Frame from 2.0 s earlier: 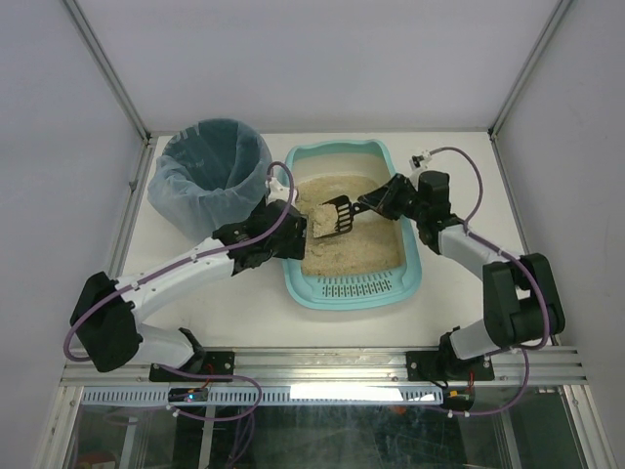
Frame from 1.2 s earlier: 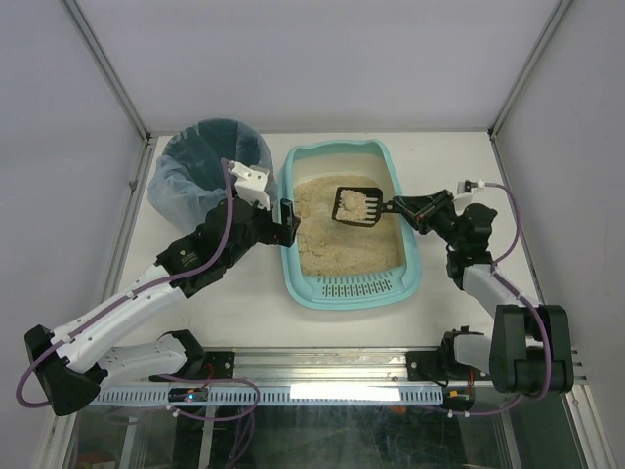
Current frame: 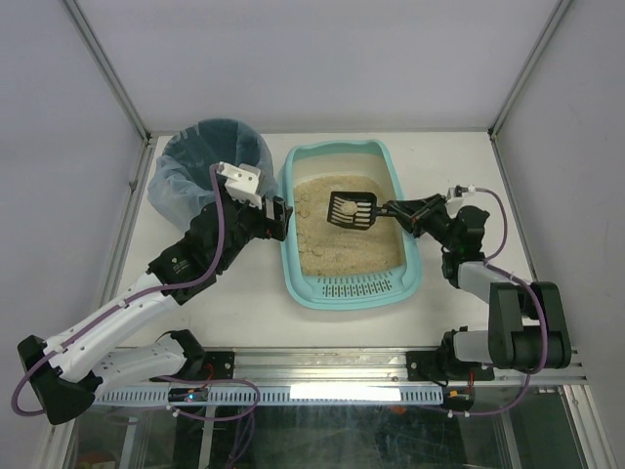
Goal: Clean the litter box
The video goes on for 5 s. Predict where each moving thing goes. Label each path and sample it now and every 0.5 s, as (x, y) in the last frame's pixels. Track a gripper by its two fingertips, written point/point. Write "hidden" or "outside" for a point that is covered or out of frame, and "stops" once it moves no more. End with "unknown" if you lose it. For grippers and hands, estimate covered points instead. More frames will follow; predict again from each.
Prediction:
black slotted litter scoop: (357, 210) (351, 212) (352, 212) (346, 202) (308, 157) (257, 128) (238, 132) (249, 133) (326, 137) (358, 181) (348, 190)
beige litter clump: (349, 207) (348, 209) (345, 213) (339, 206) (300, 165) (249, 138) (231, 170) hidden hidden hidden hidden
robot's left gripper: (257, 196)/(291, 207) (251, 194)/(287, 204) (246, 192)/(282, 201) (229, 187)/(265, 193) (191, 187)/(228, 185) (166, 193)/(203, 183) (165, 193)/(200, 182) (177, 190)/(213, 182) (227, 187)/(260, 190) (272, 208)/(303, 215) (279, 223)/(309, 226)
robot's right gripper: (387, 202)/(386, 204) (388, 200)/(388, 202) (386, 200)/(386, 201) (385, 199)/(385, 200) (360, 143)/(361, 144) (286, 109)/(287, 110) (251, 114)/(253, 113) (256, 116)/(257, 114) (355, 109)/(357, 109) (362, 159)/(364, 159) (358, 166)/(360, 166)

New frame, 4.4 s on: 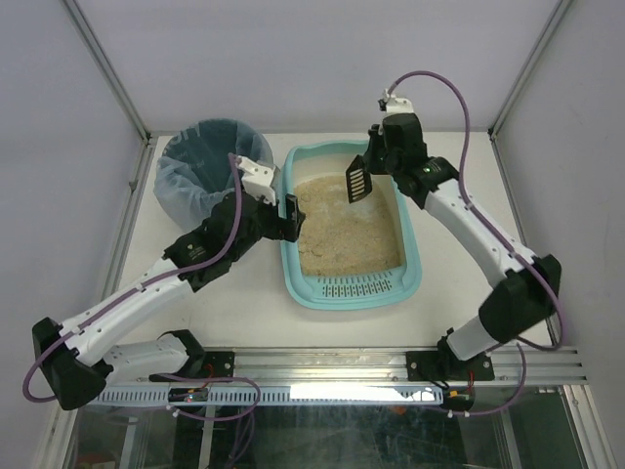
black slotted litter scoop: (359, 180) (350, 190) (342, 187) (326, 197) (321, 214) (331, 223) (350, 214) (352, 212) (354, 213) stops
robot's left gripper: (272, 204)/(302, 213) (278, 222)/(308, 225) (285, 231)/(307, 234) (286, 230)/(297, 232) (286, 230)/(297, 232) (282, 225)/(308, 230) (279, 199)/(311, 205) (277, 169)/(312, 178) (271, 175)/(307, 186) (257, 173)/(296, 181) (253, 174)/(293, 181)
robot's right gripper: (367, 156)/(369, 156) (357, 167)/(359, 167) (353, 165)/(355, 166) (335, 175)/(337, 175) (326, 194)/(328, 194) (350, 203)/(351, 204) (377, 198)/(378, 200) (386, 201)/(386, 202) stops

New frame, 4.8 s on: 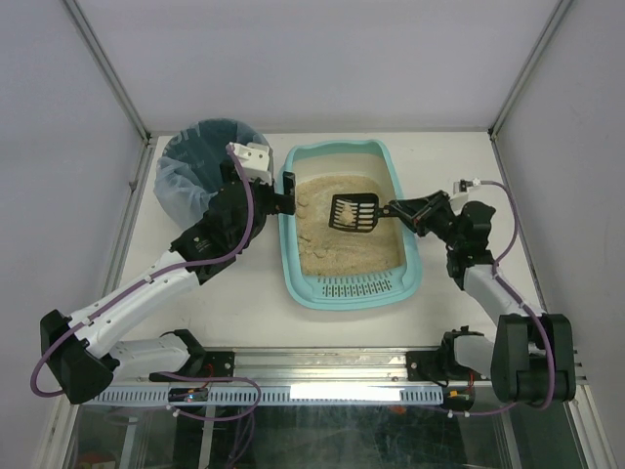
black slotted litter scoop: (359, 212) (358, 211) (355, 211) (352, 212) (347, 192) (310, 143) (258, 133) (241, 132) (270, 127) (329, 163) (358, 191)
beige litter clump: (346, 217) (338, 220) (347, 216) (346, 214) (339, 197) (302, 149) (252, 140) hidden hidden hidden hidden
small beige litter clump: (348, 208) (347, 211) (347, 203) (340, 202) (339, 187) (300, 139) (245, 131) hidden hidden hidden hidden
robot's left gripper: (254, 174)/(293, 181) (253, 174)/(293, 181) (243, 170)/(284, 175) (236, 168)/(277, 172) (217, 166)/(259, 164) (178, 170)/(218, 157) (162, 175)/(200, 156) (163, 174)/(201, 156) (195, 164)/(235, 156) (260, 167)/(299, 173) (277, 216)/(309, 219)
robot's right gripper: (391, 202)/(391, 203) (389, 201)/(390, 202) (386, 200)/(386, 202) (386, 201)/(386, 203) (383, 186)/(383, 188) (341, 122)/(341, 123) (275, 105)/(277, 105) (253, 115)/(255, 114) (278, 113)/(280, 111) (382, 138)/(385, 138) (371, 177)/(373, 177)

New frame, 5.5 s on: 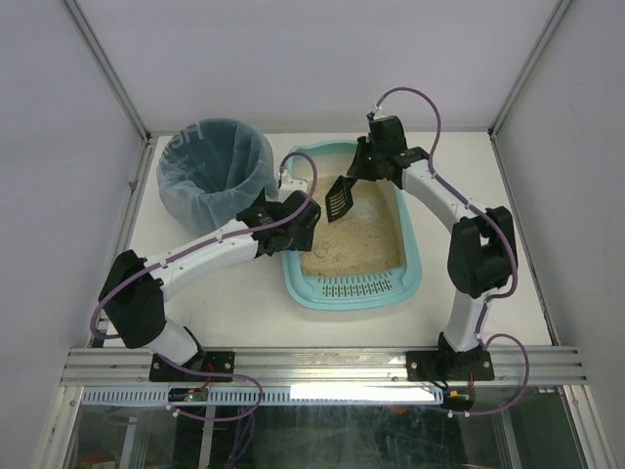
black slotted litter scoop: (341, 196) (329, 208) (325, 214) (320, 220) (330, 217) (347, 214) (359, 210) (361, 208) (359, 209) (358, 211) (354, 209)
beige litter clump: hidden hidden hidden hidden (324, 227) (334, 224) (345, 218) (349, 213) (350, 209) (352, 205) (342, 204)
robot's left gripper: (277, 237)/(303, 240) (282, 240)/(297, 242) (282, 240)/(296, 242) (283, 238)/(294, 240) (280, 235)/(301, 238) (278, 206)/(311, 212) (267, 166)/(306, 173) (256, 168)/(295, 173) (252, 168)/(291, 174) (246, 168)/(285, 173) (226, 166)/(267, 166)
robot's right gripper: (351, 173)/(353, 173) (341, 184)/(343, 185) (327, 193)/(328, 193) (330, 200)/(331, 201) (346, 195)/(348, 195) (372, 203)/(373, 204) (391, 199)/(391, 200) (391, 200)/(391, 202) (388, 202)/(388, 203) (390, 201)/(390, 203) (388, 196)/(388, 198)

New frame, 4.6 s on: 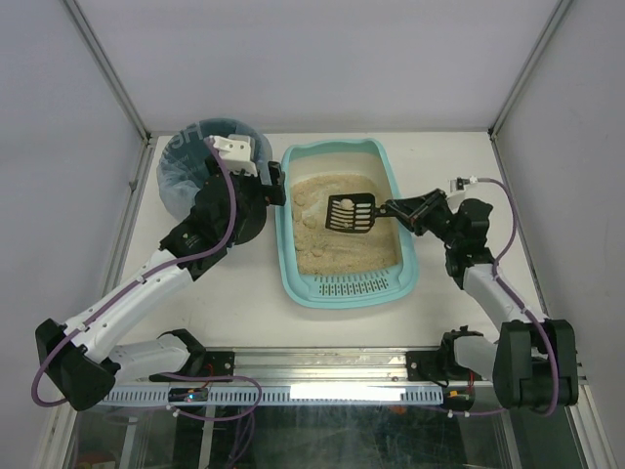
black slotted litter scoop: (355, 212) (353, 209) (325, 169) (296, 132) (273, 134) (250, 135) (230, 138) (239, 133) (305, 133) (352, 172) (351, 201)
beige litter clump: (347, 204) (340, 203) (311, 166) (285, 131) hidden hidden hidden hidden hidden hidden hidden
robot's left gripper: (244, 168)/(283, 172) (220, 166)/(261, 165) (194, 168)/(235, 158) (163, 174)/(202, 155) (160, 175)/(198, 154) (160, 174)/(198, 153) (151, 179)/(188, 157) (155, 177)/(193, 156) (207, 160)/(248, 154) (271, 214)/(304, 217) (276, 245)/(305, 247)
robot's right gripper: (388, 201)/(388, 202) (382, 197)/(383, 198) (377, 171)/(377, 172) (320, 109)/(321, 110) (262, 107)/(263, 107) (254, 113)/(255, 112) (233, 131)/(235, 129) (246, 120)/(248, 119) (345, 109)/(347, 109) (365, 158)/(367, 158) (358, 178)/(360, 178)

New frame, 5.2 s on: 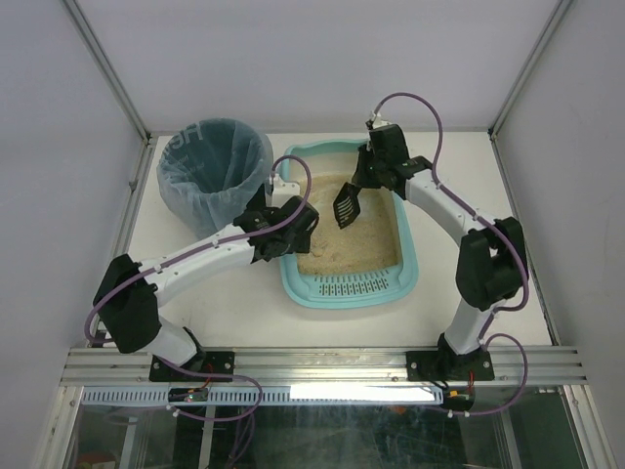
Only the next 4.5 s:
black slotted litter scoop: (348, 202) (331, 208) (322, 216) (322, 224) (325, 228) (336, 222) (347, 214) (353, 209) stops
beige litter clump: hidden hidden hidden hidden hidden hidden (334, 207) (346, 202) (342, 206) (343, 210)
robot's left gripper: (272, 241)/(300, 242) (279, 238)/(295, 240) (280, 237)/(294, 239) (279, 237)/(294, 239) (277, 232)/(301, 235) (275, 204)/(309, 209) (276, 162)/(314, 169) (262, 164)/(301, 170) (250, 161)/(290, 165) (247, 160)/(289, 164)
robot's right gripper: (355, 180)/(357, 180) (343, 186)/(344, 186) (330, 197)/(332, 197) (325, 205)/(327, 205) (338, 210)/(339, 211) (358, 207)/(359, 208) (384, 201)/(384, 202) (394, 196)/(394, 197) stops

